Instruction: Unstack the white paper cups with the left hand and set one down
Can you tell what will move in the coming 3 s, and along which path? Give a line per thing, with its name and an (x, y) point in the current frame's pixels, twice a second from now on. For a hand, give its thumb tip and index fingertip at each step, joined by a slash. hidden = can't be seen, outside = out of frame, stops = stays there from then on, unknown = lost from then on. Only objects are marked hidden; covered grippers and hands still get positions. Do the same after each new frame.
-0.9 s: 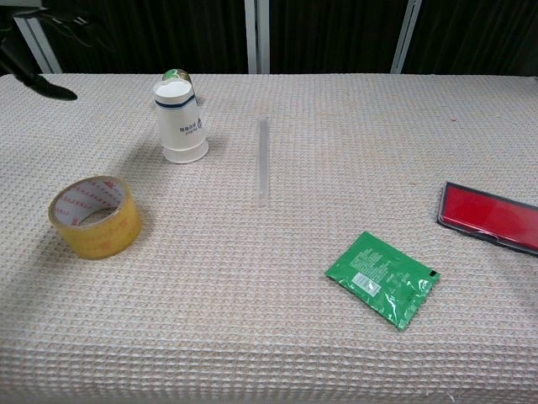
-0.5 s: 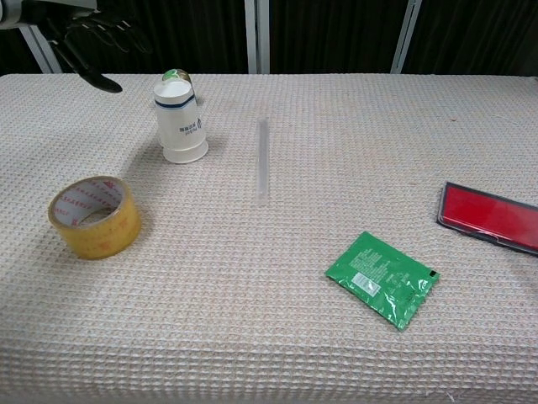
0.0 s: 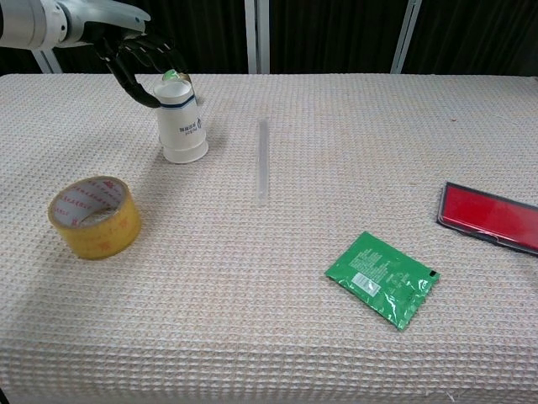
white paper cup: (180, 116) (180, 115) (158, 81) (131, 72) (121, 110) (129, 124) (129, 125)
left robot hand: (159, 104)/(187, 76) (163, 103)/(187, 79) (137, 67)/(160, 39) (109, 59)/(129, 28) (103, 99)/(121, 72) (95, 101)/(116, 69) outside

